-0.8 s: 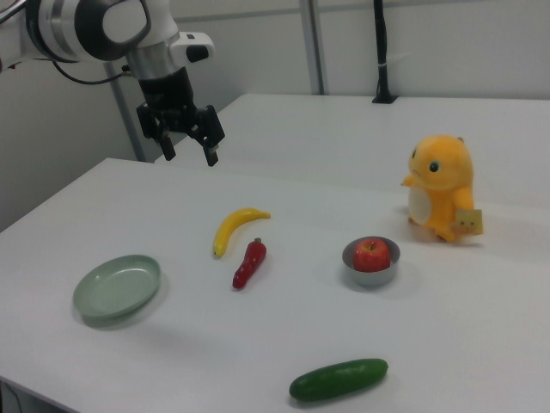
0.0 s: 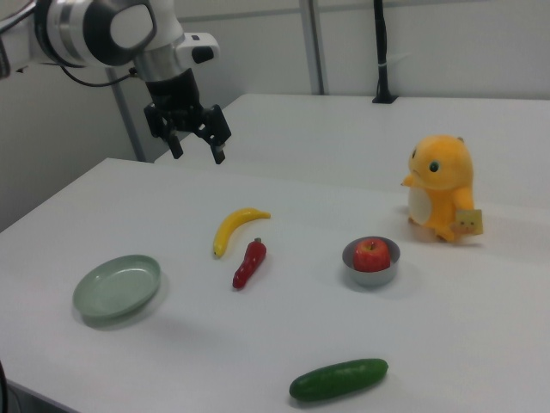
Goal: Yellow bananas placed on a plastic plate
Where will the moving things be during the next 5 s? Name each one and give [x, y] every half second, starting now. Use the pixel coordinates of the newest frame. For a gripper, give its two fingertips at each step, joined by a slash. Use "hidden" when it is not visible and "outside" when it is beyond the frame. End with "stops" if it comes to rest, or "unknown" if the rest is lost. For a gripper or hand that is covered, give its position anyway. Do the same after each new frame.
yellow banana: [235, 224] [235, 224] [235, 224] [235, 224] [235, 224] [236, 218] [218, 206] [177, 197] [156, 228] [134, 260] [119, 283]
gripper: [221, 161]/[182, 156] [240, 168]/[208, 162] [246, 196]/[217, 190] [246, 223]/[217, 218] [246, 232]/[219, 229] [237, 233]/[229, 232] [226, 207]/[218, 206] [168, 204]/[159, 203] [126, 248]/[117, 247] [111, 278]/[102, 277] [117, 277]/[95, 274]

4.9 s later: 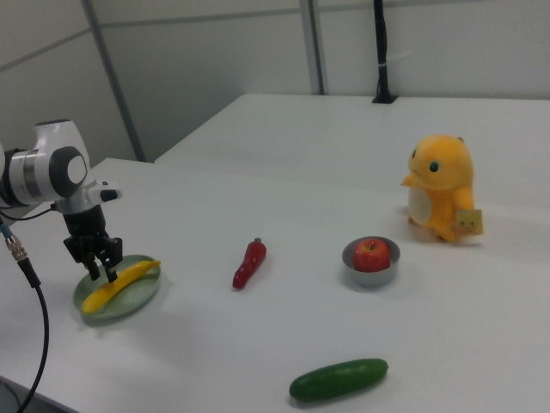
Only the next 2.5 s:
gripper: [114, 279]/[99, 277] [119, 258]/[89, 254] [126, 200]/[97, 196] [159, 179]/[134, 170] [184, 179]/[151, 170] [211, 171]/[172, 162]

